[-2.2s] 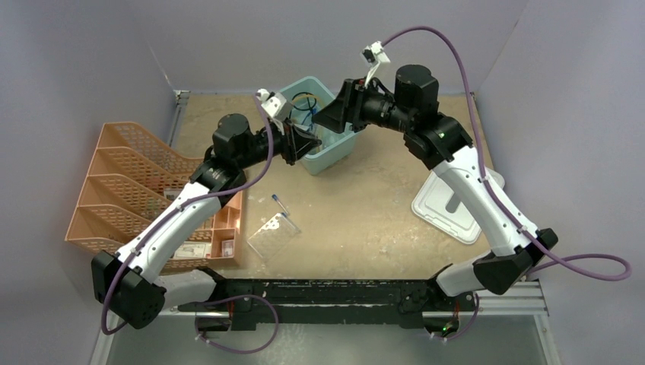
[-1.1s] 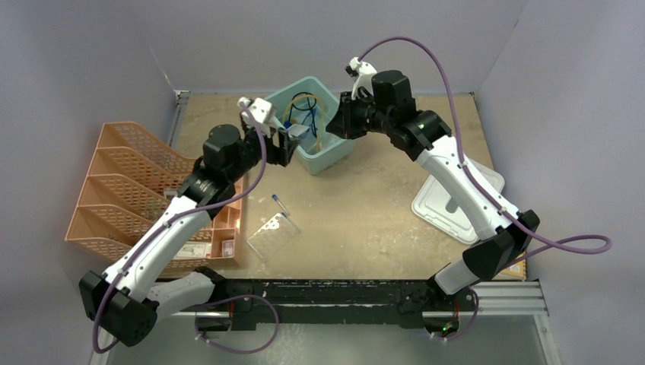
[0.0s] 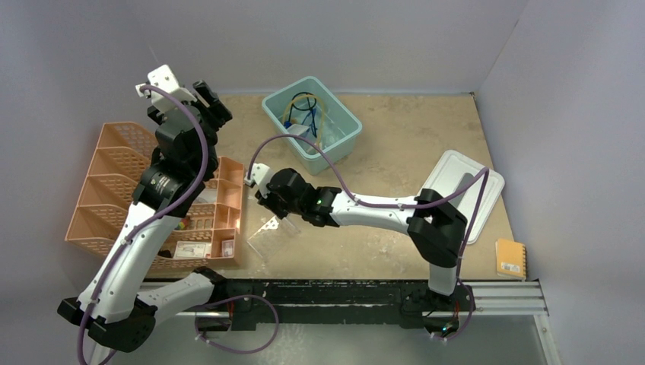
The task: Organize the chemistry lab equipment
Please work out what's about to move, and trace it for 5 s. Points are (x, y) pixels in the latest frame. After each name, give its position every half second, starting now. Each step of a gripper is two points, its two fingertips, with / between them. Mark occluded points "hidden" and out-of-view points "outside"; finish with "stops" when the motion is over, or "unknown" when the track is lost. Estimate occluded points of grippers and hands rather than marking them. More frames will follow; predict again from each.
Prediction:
robot's left gripper: (187, 107)/(213, 93) (194, 111)/(220, 98) (196, 113)/(221, 100) (197, 117)/(222, 104) (202, 116)/(226, 104) (205, 113)/(230, 101) (209, 111)/(235, 99) (209, 112)/(235, 100) (203, 113)/(229, 100) stops
robot's right gripper: (266, 204)/(267, 202) (268, 208)/(269, 206) (268, 211)/(269, 209) (268, 213)/(269, 211) (269, 212)/(270, 209) (266, 207)/(280, 188) (301, 224)/(311, 210) (302, 237)/(310, 224) (299, 228)/(306, 219) (295, 223)/(299, 217) (301, 222)/(302, 221)

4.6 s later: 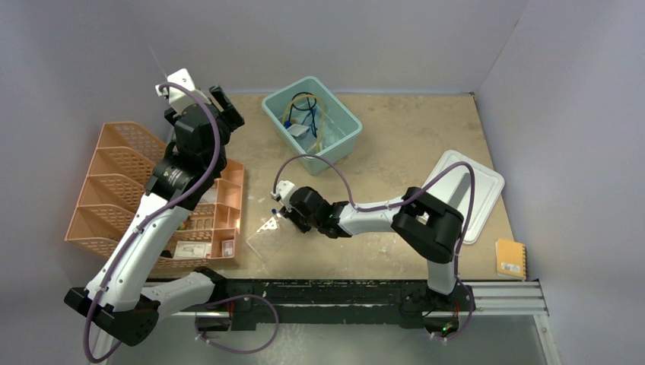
blue-capped test tube: hidden (299, 219) (324, 198) (322, 183) (316, 173) (311, 176) (303, 179) hidden hidden hidden hidden
robot's left gripper: (202, 115)/(228, 102) (203, 119)/(229, 107) (228, 131)/(252, 120) (282, 149)/(301, 142) (304, 168)/(314, 159) (310, 169)/(312, 167) (295, 169)/(297, 169) (292, 182)/(295, 182) (291, 200)/(294, 200) (280, 204)/(283, 203) (282, 205)/(284, 205)
robot's right gripper: (294, 221)/(296, 217) (306, 223)/(307, 222) (329, 202)/(330, 201) (328, 179)/(329, 178) (320, 181)/(321, 180) (318, 182)/(319, 181) (316, 185)/(328, 176) (325, 180)/(339, 176) (329, 179)/(343, 177) (331, 184)/(344, 182) (333, 188)/(346, 186)

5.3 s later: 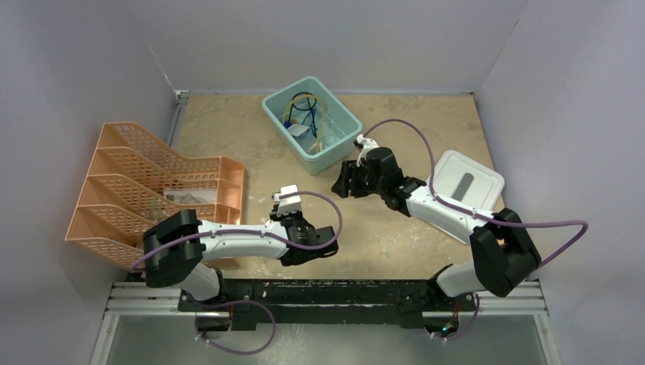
robot's left gripper: (282, 208)/(285, 208) (281, 209)/(283, 209) (279, 211)/(282, 210) (279, 214)/(282, 213) (275, 213)/(283, 211) (274, 195)/(288, 190) (228, 156)/(242, 146) (218, 154)/(230, 146) (218, 156)/(230, 148) stops
robot's right gripper: (333, 188)/(346, 186) (333, 188)/(346, 186) (333, 189)/(346, 187) (333, 189)/(346, 188) (333, 188)/(345, 186) (332, 187)/(345, 183) (296, 205)/(303, 197) (285, 223)/(288, 217) (283, 218)/(284, 217) stops

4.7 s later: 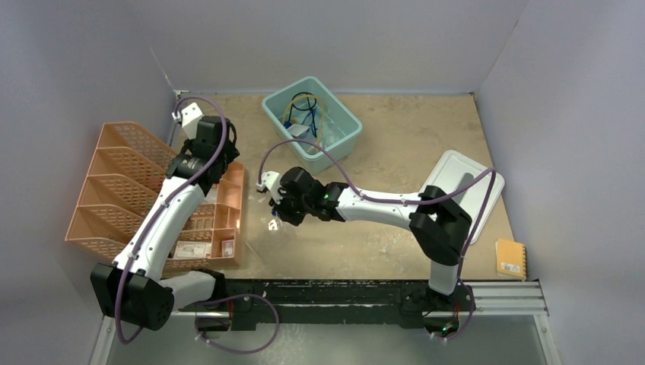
blue-capped test tube: hidden hidden hidden (281, 204) hidden hidden (284, 160) (294, 127) (310, 129) (308, 130) (306, 139)
robot's left gripper: (215, 156)/(227, 149) (214, 158)/(226, 150) (213, 158)/(225, 150) (208, 159)/(221, 150) (199, 161)/(212, 151) (198, 162)/(211, 151) (225, 140)/(240, 130) (304, 139)/(314, 138) (318, 135)/(323, 134) (311, 141)/(314, 142) (308, 149)/(311, 151)
robot's right gripper: (281, 219)/(282, 217) (279, 222)/(280, 220) (285, 217)/(288, 212) (287, 197)/(294, 190) (277, 205)/(286, 197) (279, 200)/(279, 200) (282, 155)/(283, 154) (308, 118)/(309, 118) (310, 120)/(311, 120) (311, 125)/(324, 121) (305, 133)/(315, 130)

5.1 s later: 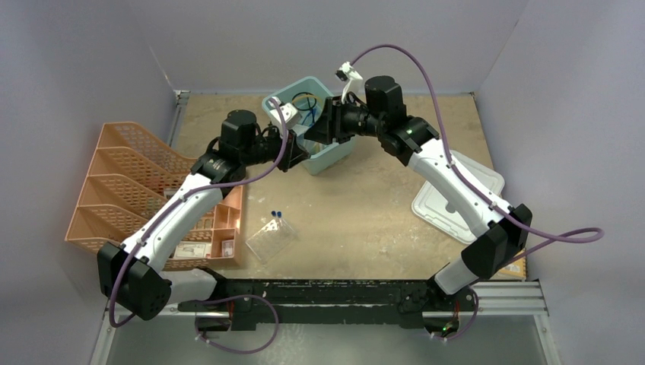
blue-capped test tube: (305, 141) (305, 142) (308, 144) (326, 155) hidden hidden hidden hidden hidden hidden (285, 231)
robot's left gripper: (308, 152)/(310, 154) (308, 157)/(310, 159) (306, 155)/(310, 160) (295, 150)/(305, 156) (250, 121)/(263, 119) (217, 111)/(229, 104) (214, 119)/(227, 112) (213, 124)/(226, 118) (206, 131)/(219, 125) (203, 132)/(217, 126) (202, 147)/(227, 137)
robot's right gripper: (306, 134)/(314, 132) (307, 136)/(311, 135) (307, 138)/(309, 138) (332, 145)/(334, 144) (315, 193)/(316, 191) (284, 217)/(285, 215) (277, 219)/(279, 217) (280, 224)/(282, 222) (278, 227)/(282, 223) (274, 222)/(291, 207) (286, 189)/(295, 185)

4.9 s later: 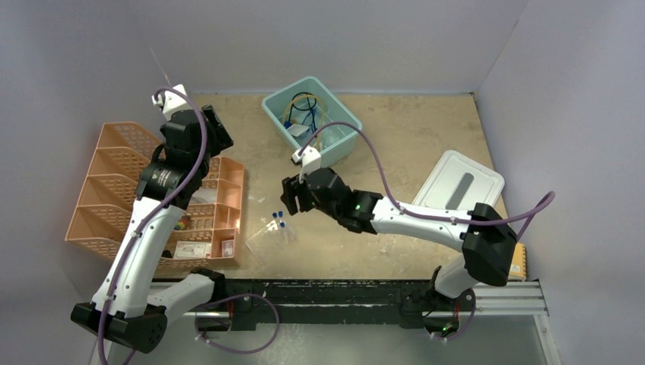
robot's left gripper: (199, 140)/(222, 129) (207, 156)/(232, 146) (212, 158)/(235, 149) (213, 160)/(237, 151) (214, 160)/(237, 150) (214, 160)/(237, 150) (214, 160)/(237, 151) (215, 160)/(238, 150) (230, 160)/(255, 151) (253, 148)/(273, 142) (262, 133)/(281, 126)
robot's right gripper: (282, 197)/(299, 187) (284, 198)/(289, 196) (280, 205)/(282, 204) (280, 210)/(281, 209) (280, 210)/(282, 208) (278, 211)/(281, 209) (280, 212)/(282, 210) (291, 179)/(299, 175) (389, 154)/(407, 160) (415, 175)/(428, 182) (414, 179)/(430, 188)

